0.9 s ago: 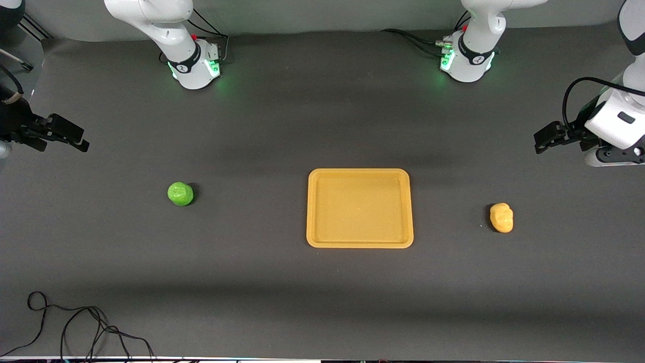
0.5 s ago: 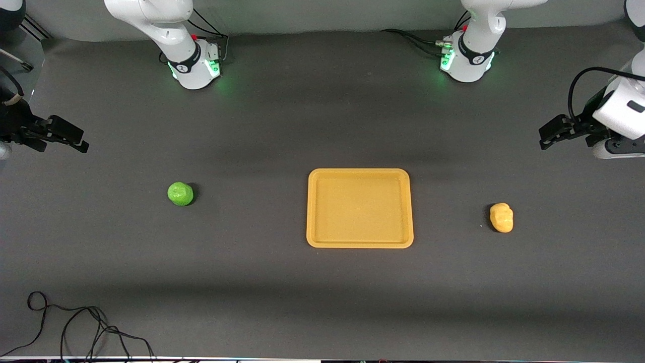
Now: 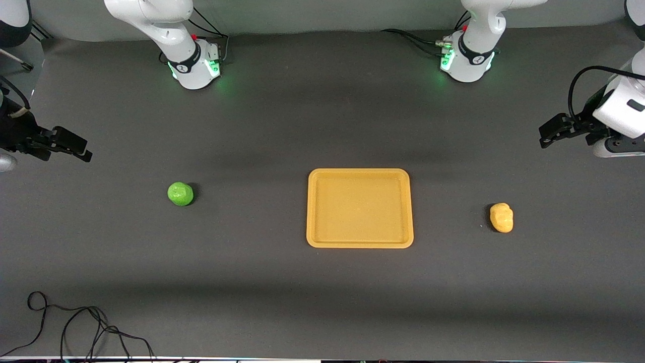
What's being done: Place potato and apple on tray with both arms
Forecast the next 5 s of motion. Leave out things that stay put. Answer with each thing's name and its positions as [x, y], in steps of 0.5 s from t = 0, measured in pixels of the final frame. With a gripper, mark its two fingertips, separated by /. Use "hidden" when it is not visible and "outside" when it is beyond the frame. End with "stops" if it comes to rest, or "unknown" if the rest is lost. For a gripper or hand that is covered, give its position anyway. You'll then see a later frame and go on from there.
green apple: [180, 194] [180, 194] [180, 194] [180, 194] [180, 194] [180, 194] [180, 194] [178, 196] [177, 199] [182, 201] [191, 203]
robot's left gripper: [544, 144]/[586, 141] [543, 144]/[585, 141] [542, 145]/[584, 142] [542, 146]/[583, 143] [542, 146]/[584, 143] [541, 146]/[583, 144] [538, 162]/[578, 159] [502, 212]/[534, 211] [488, 224]/[515, 224] [477, 222]/[495, 221] [405, 208]/[424, 206]
robot's right gripper: [51, 157]/[89, 158] [53, 158]/[91, 160] [65, 161]/[102, 162] [97, 186]/[130, 186] [133, 194]/[161, 196] [163, 189]/[188, 190] [165, 190]/[190, 190] [168, 192]/[191, 192] [164, 196]/[184, 196] [173, 200]/[195, 199] [177, 201]/[200, 199]

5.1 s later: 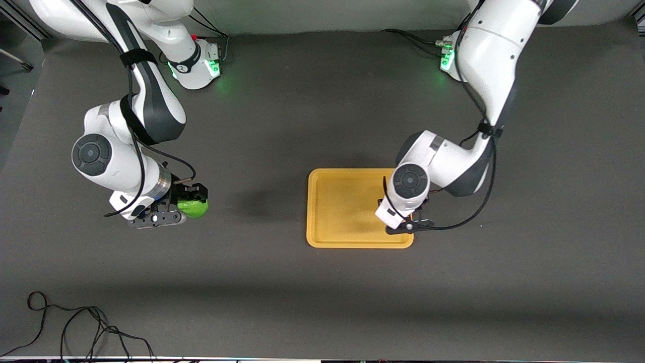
green apple: [193, 204] [212, 202] [266, 190] [291, 198] [316, 207] [338, 214] stops
robot's left gripper: [392, 207]/[410, 204] [385, 213]/[413, 209] [442, 200]/[477, 196] [523, 175]/[564, 172] [541, 154]/[584, 152] [552, 160]/[595, 160] [547, 160]/[591, 161] [546, 164]/[589, 164] stops
robot's right gripper: [180, 202]/[203, 200] [192, 203]/[215, 199] [254, 188]/[276, 184] [322, 187]/[344, 187] [324, 205]/[345, 206] [325, 208]/[344, 209] [313, 215]/[340, 217] [247, 204]/[279, 206] [179, 179]/[214, 181] [93, 151]/[130, 154] [68, 142]/[106, 142]

